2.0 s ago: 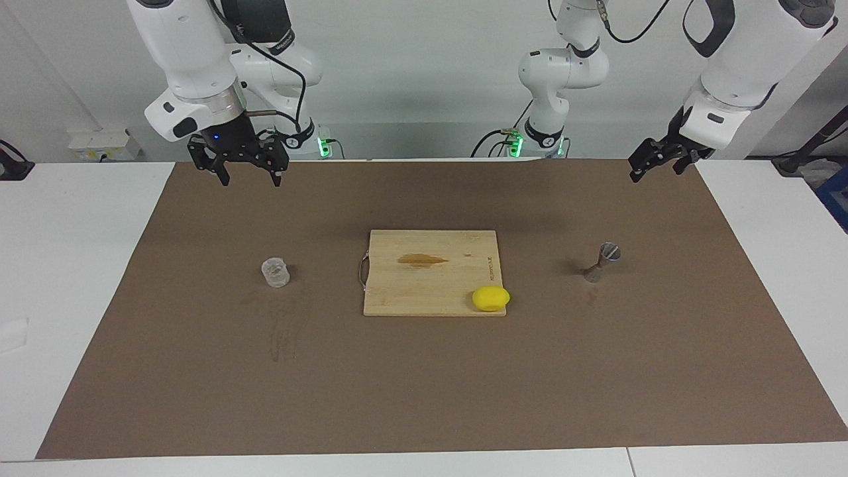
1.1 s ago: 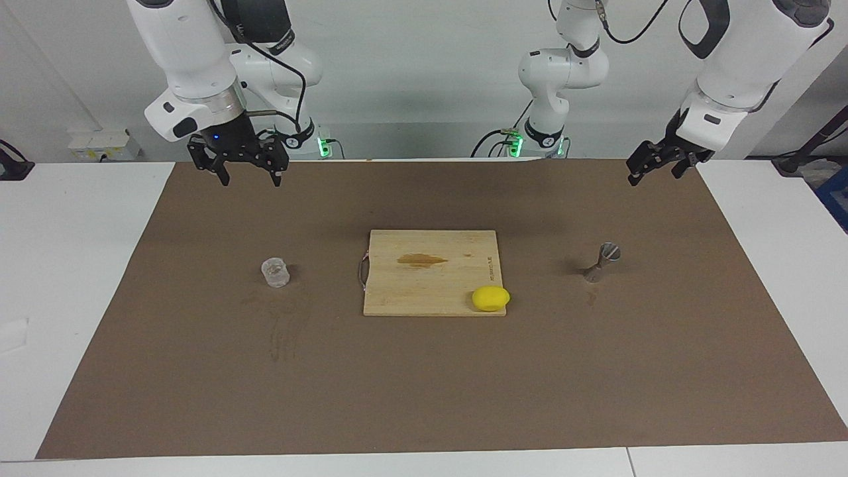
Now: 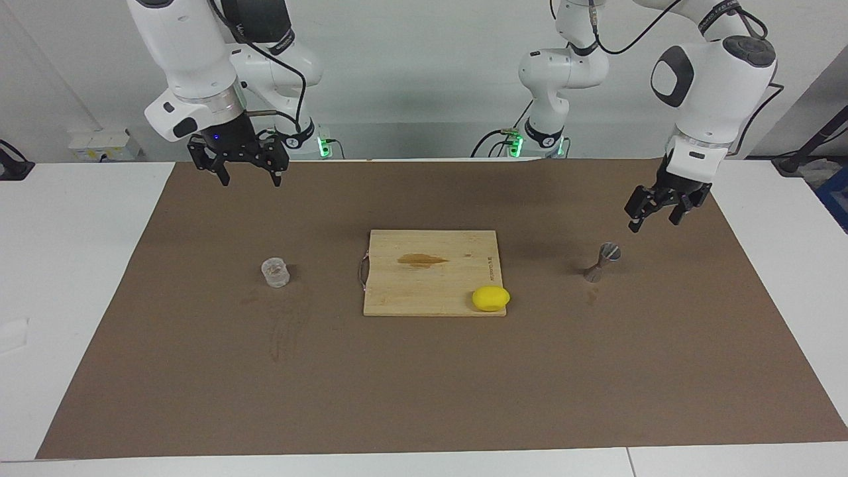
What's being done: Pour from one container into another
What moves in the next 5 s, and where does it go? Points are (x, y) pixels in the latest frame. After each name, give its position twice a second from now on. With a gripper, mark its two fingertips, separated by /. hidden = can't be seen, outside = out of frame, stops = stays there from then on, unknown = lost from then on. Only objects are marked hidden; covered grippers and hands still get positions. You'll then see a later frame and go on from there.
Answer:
robot's left gripper: (637, 229)/(674, 222) (604, 220)/(644, 215) (569, 208)/(610, 208) (590, 206)/(628, 215) (610, 212)/(640, 234) (621, 222)/(646, 255) (614, 221)/(630, 257) (615, 230)/(634, 263) (606, 233)/(626, 264) (599, 233)/(617, 264) (597, 236)/(613, 262)

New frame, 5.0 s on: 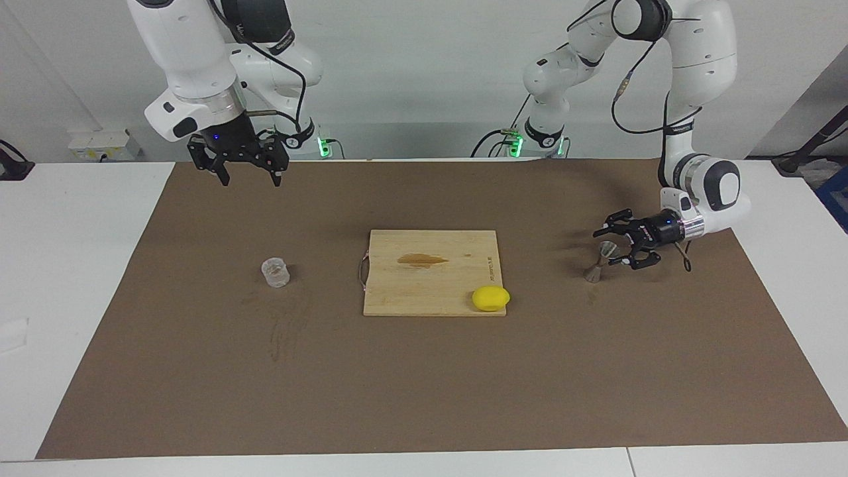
metal jigger: (602, 262) (602, 263) (595, 262) (573, 257) (553, 252) (525, 245) (460, 237) (416, 239) (413, 251) stops
robot's left gripper: (597, 235)/(613, 263) (601, 242)/(613, 262) (604, 246)/(615, 263) (587, 242)/(596, 260) (548, 232)/(552, 251) (508, 221)/(511, 241) (442, 222)/(446, 243) (407, 225)/(414, 243) (406, 231)/(413, 248) (406, 236)/(414, 253) (425, 243)/(443, 273)

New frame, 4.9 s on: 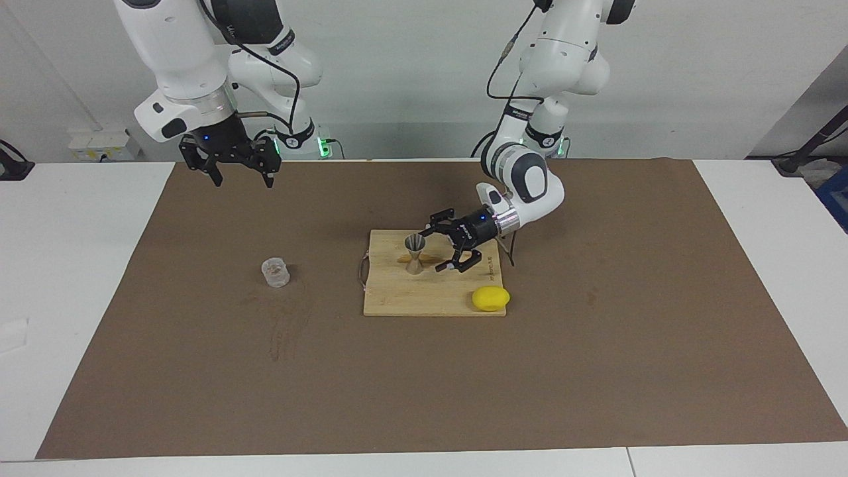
small clear cup: (276, 272) (276, 272) (276, 272) (276, 272) (276, 272) (276, 272) (276, 272) (276, 272) (276, 272) (289, 265) (344, 254)
robot's left gripper: (420, 240)/(437, 270) (451, 247)/(470, 276) (500, 240)/(516, 269) (575, 218)/(587, 247) (651, 198)/(664, 229) (667, 181)/(693, 216) (626, 162)/(666, 182) (618, 167)/(663, 171) (628, 166)/(672, 169) (648, 175)/(690, 175) (645, 186)/(686, 186)
robot's right gripper: (221, 182)/(268, 184) (220, 186)/(264, 194) (233, 202)/(264, 222) (239, 230)/(256, 256) (239, 249)/(250, 277) (251, 258)/(257, 287) (260, 262)/(263, 292) (272, 264)/(272, 290) (276, 269)/(275, 286) (299, 258)/(298, 275) (345, 251)/(344, 269)

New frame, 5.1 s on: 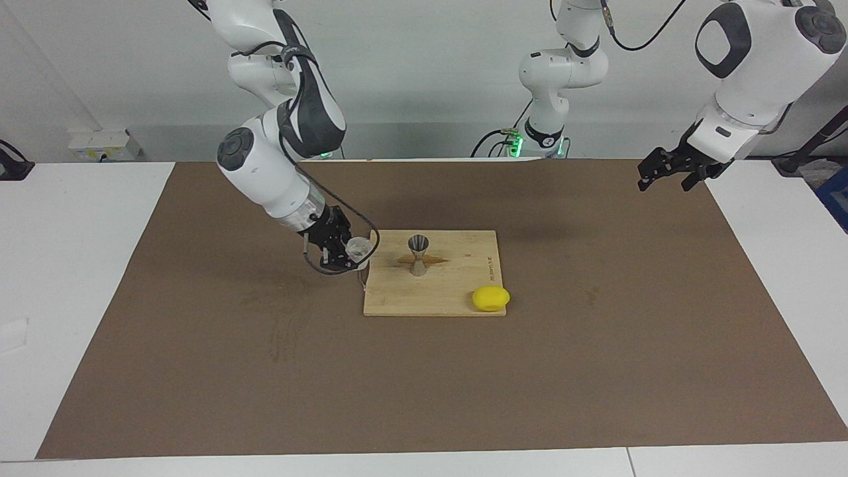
small clear cup: (358, 252) (390, 245) (400, 243) (396, 242) (396, 242) (394, 240) (392, 240) (358, 256) (305, 267) (280, 269) (262, 269)
robot's right gripper: (354, 249)/(354, 267) (382, 244)/(383, 261) (392, 240)/(396, 256) (390, 238)/(397, 254) (388, 237)/(396, 252) (387, 235)/(395, 249) (387, 236)/(392, 252) (357, 252)/(359, 270) (298, 266)/(298, 283) (269, 267)/(269, 284) (259, 260)/(257, 285)

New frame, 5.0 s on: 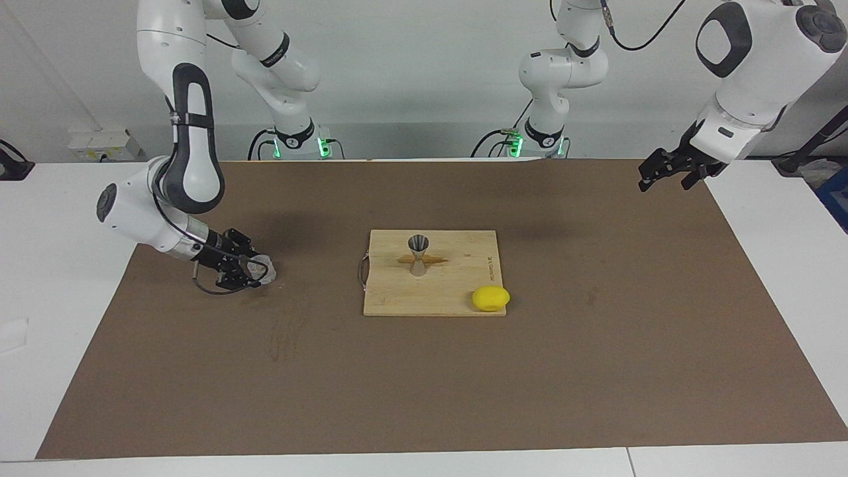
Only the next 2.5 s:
robot's right gripper: (260, 261)/(258, 284) (246, 243)/(242, 273) (267, 226)/(288, 245) (236, 209)/(277, 218) (217, 185)/(263, 190) (216, 179)/(263, 181)

